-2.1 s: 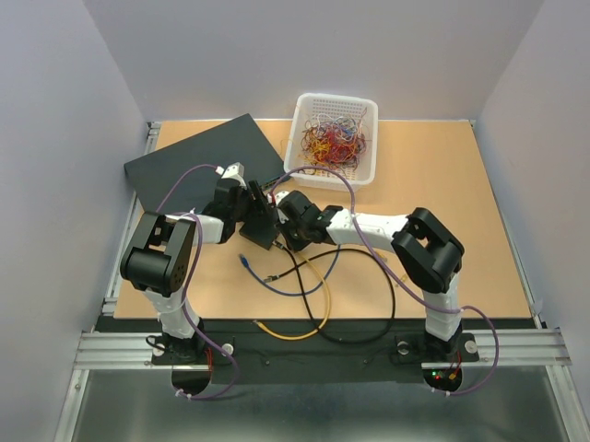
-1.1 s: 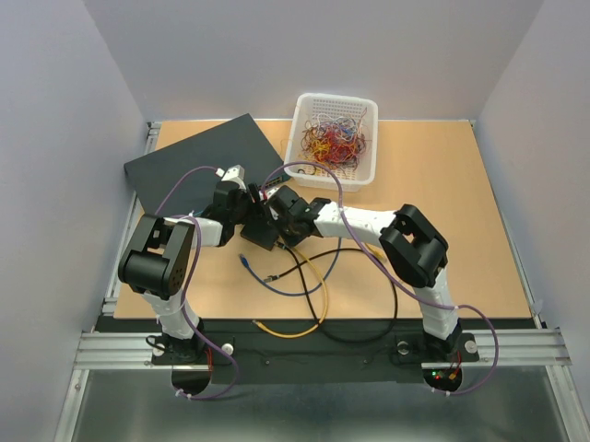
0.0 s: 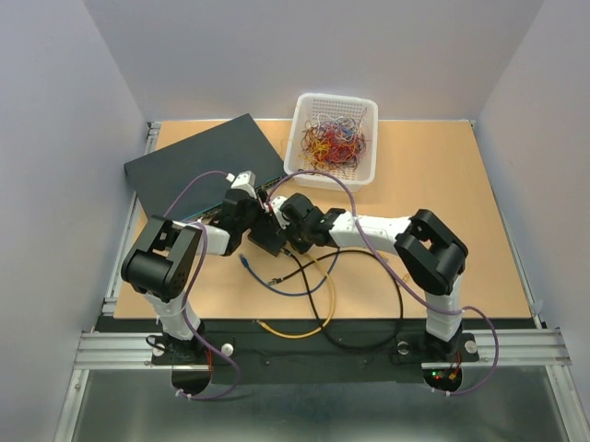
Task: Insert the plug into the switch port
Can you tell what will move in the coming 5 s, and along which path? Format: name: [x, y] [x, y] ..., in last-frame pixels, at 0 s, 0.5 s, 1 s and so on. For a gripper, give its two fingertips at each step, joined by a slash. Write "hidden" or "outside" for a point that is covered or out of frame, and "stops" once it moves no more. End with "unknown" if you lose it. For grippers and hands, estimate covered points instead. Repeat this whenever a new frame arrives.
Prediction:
small black network switch: [271, 228] [274, 236] [272, 243] [268, 240] [268, 235] [268, 230] stops
long yellow network cable: [302, 298] [309, 303] [309, 305] [308, 303] [302, 301] [296, 298] [290, 296] stops
black network cable: [340, 296] [340, 302] [340, 304] [341, 295] [336, 295] [331, 295] stops
robot's left gripper: [266, 215]/[281, 213] [269, 226]/[284, 223] [264, 231]/[279, 229] [258, 231]/[275, 227] [258, 218]/[275, 214] [257, 210]/[274, 206] [256, 213]/[273, 208] [246, 208]/[264, 202] [238, 202]/[256, 196] [238, 210]/[256, 203] [238, 210]/[256, 204]
robot's right gripper: [291, 247]/[293, 245] [299, 253]/[301, 251] [291, 258]/[293, 256] [288, 255]/[290, 253] [283, 250]/[285, 248] [275, 245]/[279, 243] [271, 228]/[281, 221] [321, 224]/[336, 220] [341, 233]/[353, 232] [335, 232]/[346, 232] [339, 230]/[339, 230]

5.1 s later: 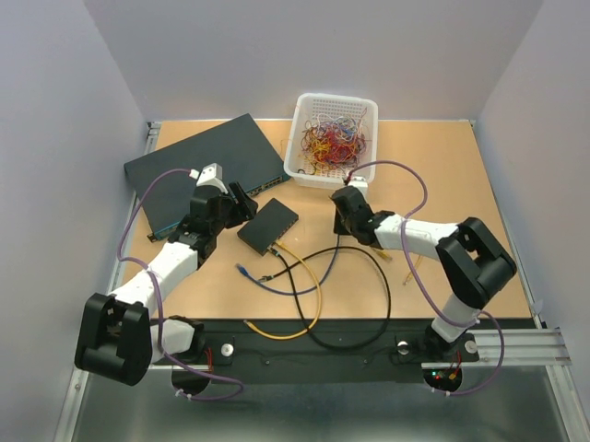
blue network cable: [294, 271] [303, 264] [313, 259] [323, 254] [321, 254] [320, 256] [320, 257] [320, 258] [320, 257] stops
black network cable: [328, 293] [334, 291] [339, 290] [345, 289] stops
robot's left gripper: [238, 210]/[256, 204] [239, 206]/[257, 201] [242, 193]/[259, 189] [257, 188]/[269, 195] [263, 199]/[271, 208] [272, 208]/[278, 214] [278, 213]/[283, 217] [283, 217]/[286, 220] [281, 204]/[281, 204] stops
robot's right gripper: [339, 221]/[340, 221] [358, 154]/[358, 154] [350, 152]/[350, 152] [305, 219]/[305, 219] [294, 222]/[294, 222] [290, 228]/[290, 228] [288, 230]/[288, 230] [287, 232]/[287, 232] [284, 231]/[289, 219] [273, 229]/[286, 213] [274, 219]/[279, 214]

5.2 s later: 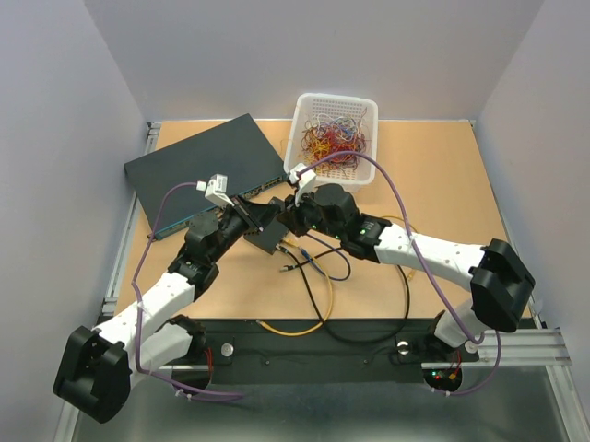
robot's right gripper: [277, 216]/[278, 215] [274, 221]/[276, 219] [279, 232]/[280, 230] [280, 230]/[280, 229] [277, 237]/[277, 236] [277, 236]/[277, 235] [287, 213]/[296, 201] [277, 227]/[290, 215] [273, 229]/[284, 219] [273, 223]/[277, 219] [274, 222]/[277, 220]

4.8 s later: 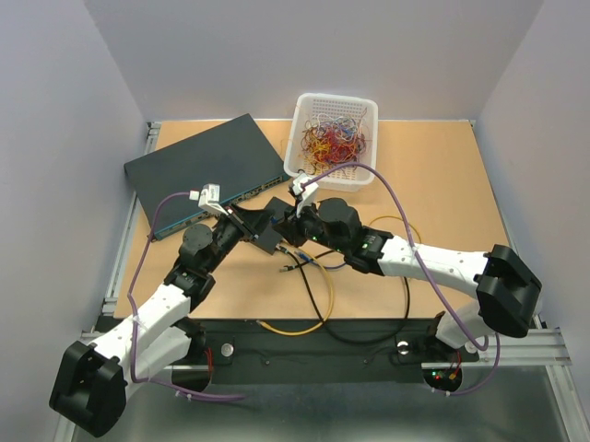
blue network cable: [319, 249] [325, 254] [338, 264] [344, 268] stops
robot's left gripper: [272, 210]/[272, 210] [267, 212]/[279, 210] [257, 201]/[272, 196] [265, 207]/[278, 203] [271, 206]/[281, 204] [270, 203]/[280, 201] [257, 208]/[268, 205] [268, 205]/[277, 203] stops
robot's right gripper: [274, 222]/[276, 220] [285, 223]/[288, 221] [308, 226]/[311, 225] [298, 236]/[300, 234] stops

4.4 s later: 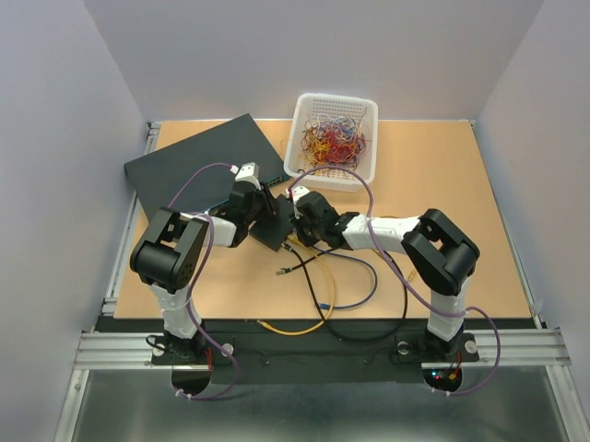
small black network switch: [277, 223] [277, 223] [281, 229] [286, 239] [282, 242] [275, 243] [267, 238] [254, 228] stops
blue network cable: [344, 272] [344, 272] [348, 278] [354, 289] [353, 289] [349, 287] [342, 282] [328, 278] [322, 277] stops
long yellow network cable: [303, 292] [303, 292] [305, 297] [307, 305] [307, 306] [305, 305] [301, 301] [276, 302] [263, 300] stops
black network cable: [345, 288] [345, 288] [344, 293] [344, 302] [345, 302] [347, 292] [340, 285] [313, 290] [302, 290] stops
short yellow network cable: [394, 245] [394, 245] [394, 245] [394, 245] [394, 245] [394, 245] [392, 248] [384, 257] [381, 263] stops
robot's left gripper: [270, 204]/[278, 203] [270, 205]/[279, 203] [277, 207]/[286, 206] [282, 218]/[290, 218] [277, 224]/[285, 223] [266, 226]/[275, 224] [257, 224]/[265, 222] [260, 210]/[268, 208] [265, 216]/[272, 214] [257, 223]/[265, 220] [239, 216]/[247, 212]
robot's right gripper: [300, 236]/[302, 234] [298, 237]/[300, 236] [301, 244]/[303, 242] [308, 251]/[310, 249] [306, 253]/[308, 251] [295, 252]/[297, 250] [286, 248]/[288, 246] [268, 248]/[270, 246] [261, 242]/[266, 237] [266, 233]/[276, 224] [330, 213]/[349, 213]

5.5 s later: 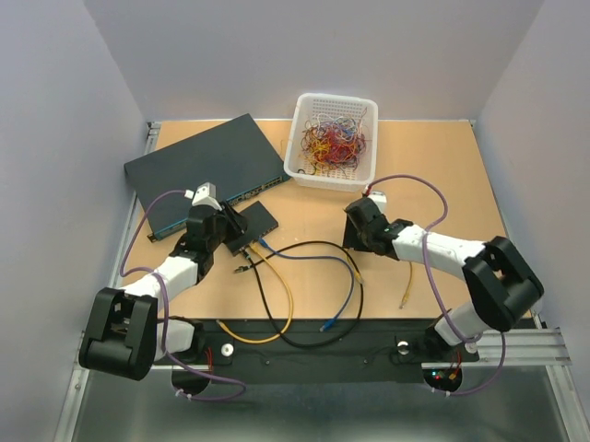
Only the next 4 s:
black network cable: [302, 290] [302, 290] [311, 283] stops
short yellow network cable: [381, 263] [381, 263] [389, 235] [396, 198] [398, 182] [369, 196] [354, 200] [347, 208] [340, 212]
robot's left gripper: [240, 223]/[248, 219] [240, 223]/[248, 220] [240, 222]/[248, 219] [240, 220]/[248, 217] [255, 220]/[262, 219] [309, 226]/[317, 233] [326, 227]/[333, 234] [321, 210]/[331, 217] [314, 220]/[324, 223]
robot's right gripper: [347, 240]/[364, 242] [345, 237]/[355, 239] [350, 233]/[350, 233] [366, 175]/[366, 175] [378, 176]/[378, 176] [364, 188]/[364, 188] [358, 192]/[358, 192] [344, 200]/[344, 200] [340, 202]/[340, 202]

